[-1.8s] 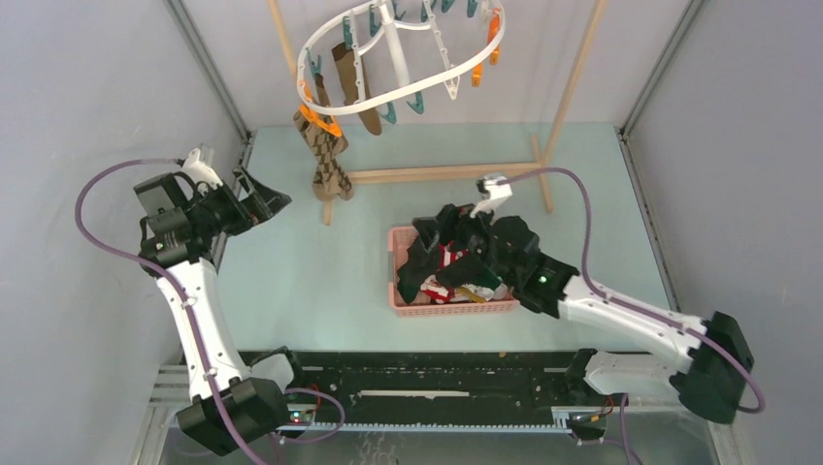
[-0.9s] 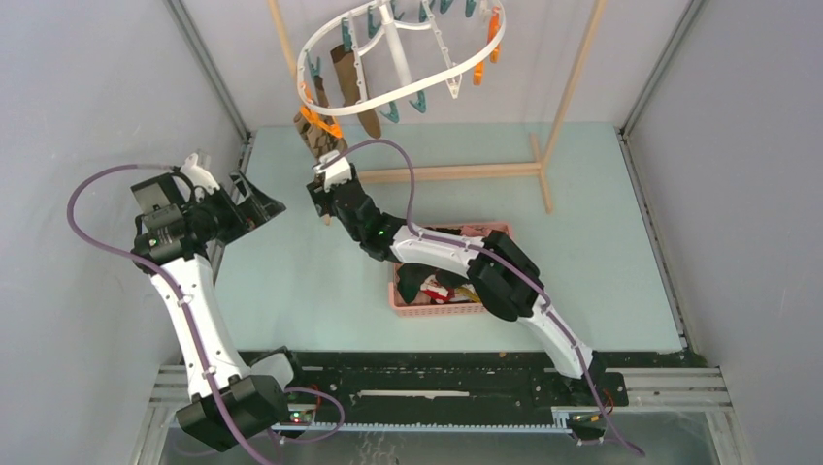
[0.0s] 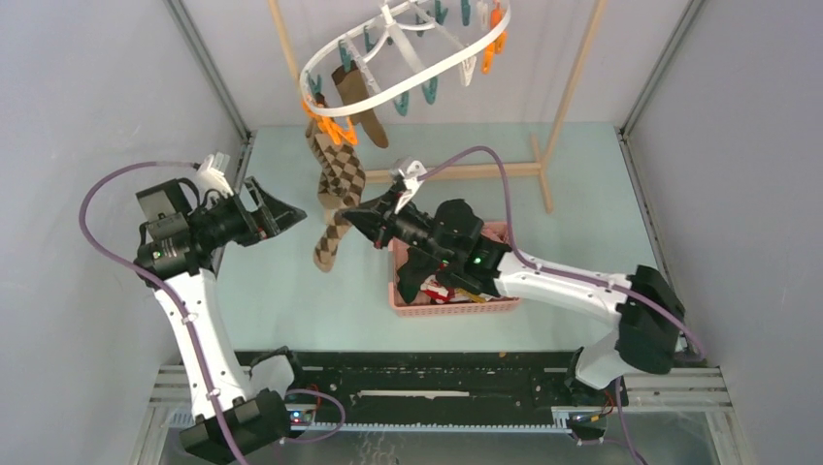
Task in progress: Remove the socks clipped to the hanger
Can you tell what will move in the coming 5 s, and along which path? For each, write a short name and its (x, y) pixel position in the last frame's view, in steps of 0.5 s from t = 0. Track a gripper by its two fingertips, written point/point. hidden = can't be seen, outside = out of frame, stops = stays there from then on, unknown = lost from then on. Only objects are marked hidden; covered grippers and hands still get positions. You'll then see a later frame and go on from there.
brown argyle sock: (342, 198) (370, 218) (378, 221) (376, 231) (367, 226) (363, 226) (361, 226) (354, 281) (348, 271) stops
brown argyle sock: (325, 164) (345, 167) (352, 180) (356, 187) (352, 184) (350, 182) (345, 180) (343, 183) (355, 178) (343, 184) (355, 179)
plain brown sock: (327, 134) (328, 148) (324, 154) (320, 149) (325, 152) (320, 150) stops
plain brown sock: (360, 104) (338, 124) (334, 128) (329, 125) (332, 122) (331, 121) (333, 116) stops
robot's left gripper: (280, 221)/(303, 212) (326, 229)/(342, 236) (359, 259)/(367, 274) (369, 269)/(370, 271) (363, 262)/(363, 262) (361, 264)/(361, 264) (361, 266)/(361, 266) (360, 267)/(360, 267) (355, 271)/(355, 271) (352, 268)/(352, 268) (349, 267)/(349, 267)
robot's right gripper: (341, 212)/(341, 212) (369, 252)/(369, 252) (376, 248)/(376, 248) (372, 242)/(374, 239) (359, 177)/(382, 170) (342, 152)/(369, 143) (345, 139)/(359, 134) (352, 131)/(353, 131) (354, 187)/(381, 170) (366, 278)/(374, 252) (358, 280)/(365, 252)

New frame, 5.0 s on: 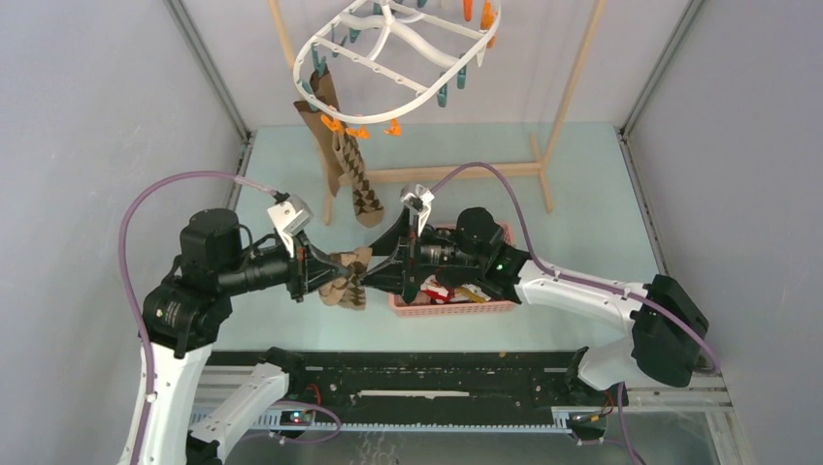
brown argyle sock: (346, 276) (345, 271) (376, 265) (407, 258) (413, 263) (413, 269) (417, 265) stops
brown argyle sock: (356, 179) (341, 184) (343, 183) (344, 183) (346, 182) (348, 181) (350, 181) (350, 181) (344, 181) (339, 186) (333, 205)
robot's left gripper: (348, 267)/(348, 267) (349, 261)/(349, 261) (344, 246)/(350, 253) (319, 234)/(350, 253) (294, 225)/(325, 225) (287, 222)/(317, 218) (278, 220)/(306, 213) (269, 224)/(295, 213) (270, 229)/(296, 217) (273, 227)/(298, 217) (279, 225)/(302, 218)
robot's right gripper: (357, 280)/(364, 253) (334, 304)/(336, 271) (335, 267)/(335, 267) (397, 254)/(397, 254) (415, 274)/(416, 274) (413, 252)/(421, 249) (416, 273)/(421, 273) (357, 204)/(389, 193) (335, 192)/(360, 179) (344, 194)/(344, 194) (340, 204)/(340, 204)

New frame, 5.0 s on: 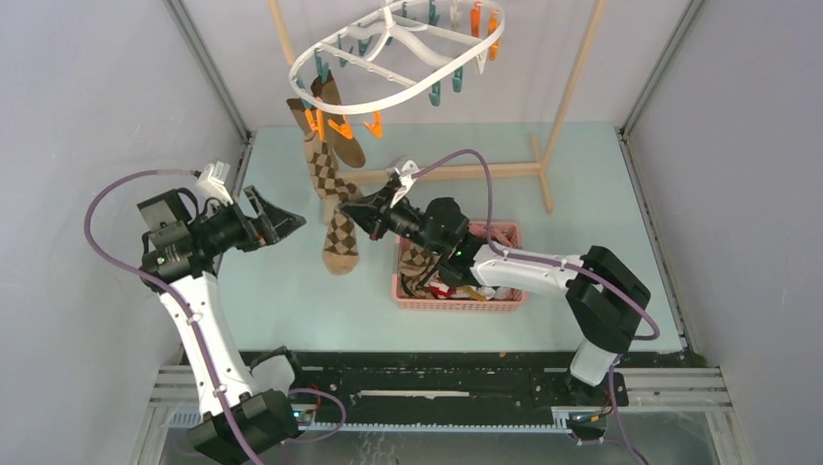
brown argyle sock: (333, 206) (359, 220) (372, 222) (369, 226) (359, 231) (359, 238) (359, 241) (359, 240) (357, 239) (354, 226) (355, 217)
plain brown sock: (314, 144) (332, 162) (333, 175) (332, 167) (326, 169) (335, 166) (334, 175) (333, 167) (333, 169) stops
plain brown sock: (338, 121) (332, 137) (330, 143) stops
robot's left gripper: (279, 225)/(303, 218) (320, 218)/(338, 225) (357, 248)/(368, 263) (369, 258)/(375, 268) (368, 263)/(368, 263) (367, 269)/(367, 269) (368, 273)/(368, 273) (369, 273)/(369, 273) (367, 270)/(367, 270) (358, 258)/(362, 264) (345, 233)/(362, 250)
robot's right gripper: (340, 205)/(340, 205) (362, 241)/(362, 241) (378, 233)/(378, 233) (371, 240)/(371, 240) (376, 219)/(384, 210) (366, 177)/(376, 172) (368, 155)/(361, 154) (375, 143)/(363, 148) (368, 194)/(361, 199) (359, 203)/(357, 203) (360, 204)/(360, 204)

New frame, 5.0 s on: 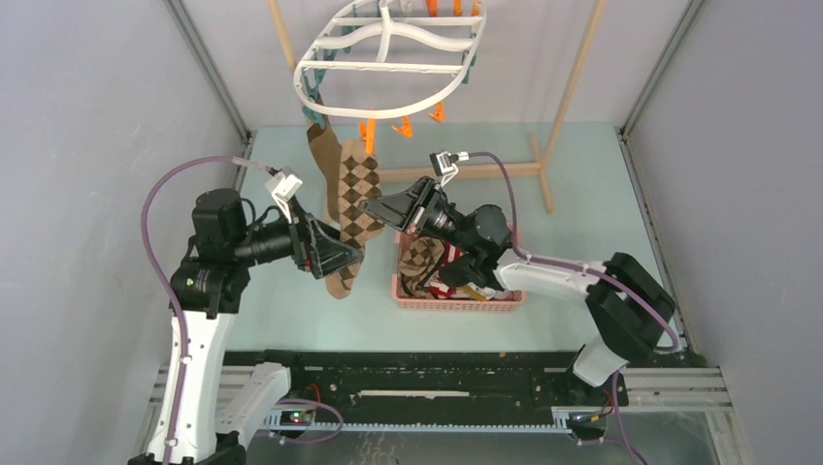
brown argyle sock: (355, 217) (360, 211) (360, 216) (364, 220) (365, 220) (364, 222) (362, 226) (355, 243) (348, 259) (345, 268) (358, 265)
robot's left gripper: (344, 234)/(362, 251) (357, 225)/(364, 231) (363, 222)/(363, 222) (364, 225)/(364, 225) (364, 229)/(364, 229) (363, 232)/(363, 232) (360, 236)/(360, 236) (353, 239)/(353, 239) stops
robot's right gripper: (360, 204)/(360, 204) (359, 206)/(359, 207) (362, 188)/(365, 194) (362, 173)/(359, 187) (366, 139)/(357, 146) (362, 120)/(352, 126) (356, 122)/(352, 125) (357, 129)/(355, 131) (361, 149)/(360, 160) (358, 229)/(356, 232) (361, 244)/(361, 244)

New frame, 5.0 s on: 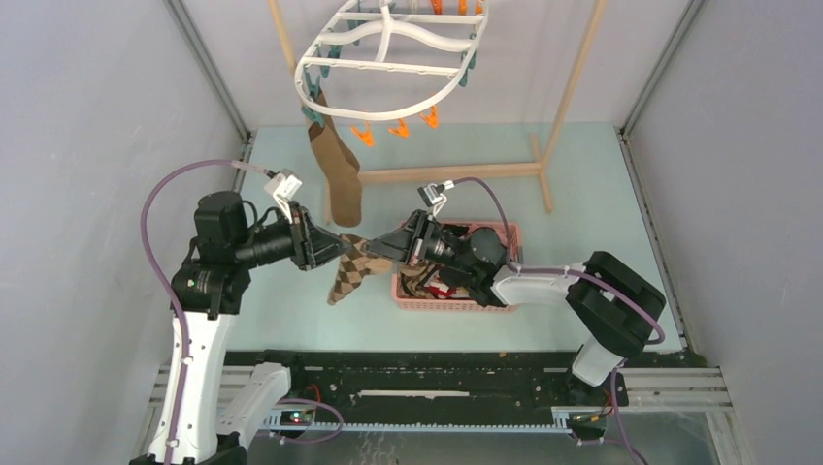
brown argyle sock: (359, 265) (424, 252) (449, 262) (463, 268) (460, 268) (462, 259) (470, 261) stops
plain brown sock: (338, 170) (320, 154) (316, 153) (317, 154) (324, 158) (321, 159) (332, 166) (331, 169) (341, 174) (335, 173) (328, 167)
robot's left gripper: (347, 241)/(351, 244) (330, 233)/(355, 247) (314, 228)/(342, 236) (292, 222)/(319, 222) (291, 222)/(317, 222) (287, 223)/(313, 224) (287, 223)/(313, 224) (284, 216)/(310, 218) (280, 216)/(306, 215) (257, 229)/(284, 219) (257, 234)/(286, 225)
robot's right gripper: (363, 245)/(363, 245) (425, 234)/(425, 234) (480, 260)/(480, 260) (489, 232)/(500, 233) (461, 273)/(461, 273) (473, 260)/(473, 260) (459, 246)/(460, 246) (453, 267)/(453, 267) (418, 220)/(440, 215) (330, 209)/(362, 195) (318, 169)/(344, 161)

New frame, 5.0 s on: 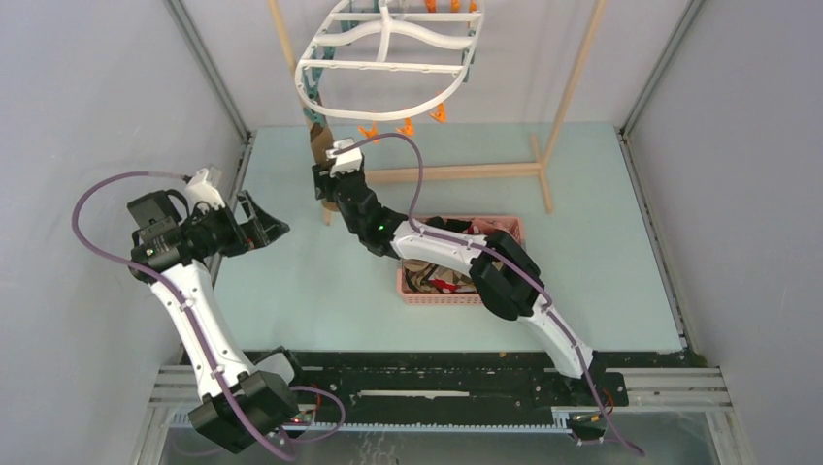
plain brown sock: (328, 167) (331, 172) (340, 198) (349, 213) (358, 222) (361, 224) (362, 224) (360, 225) (358, 221) stops
plain brown sock: (324, 144) (323, 144) (320, 159) (326, 168) (334, 172) (336, 168) (338, 169) (345, 160) (331, 165) (334, 158) (331, 164)
robot's left gripper: (257, 234)/(286, 226) (259, 236)/(288, 227) (277, 231)/(303, 230) (313, 230)/(334, 243) (333, 228)/(344, 243) (349, 236)/(352, 249) (352, 241)/(353, 245) (354, 243)/(354, 243) (355, 238)/(355, 238) stops
robot's right gripper: (320, 168)/(344, 161) (335, 172)/(335, 172) (340, 196)/(340, 196) (354, 225)/(354, 225) (356, 231)/(356, 231) (357, 231)/(357, 231) (358, 231)/(358, 231) (360, 221)/(362, 222) (359, 185)/(377, 183) (340, 153)/(369, 149) (329, 133)/(358, 128)

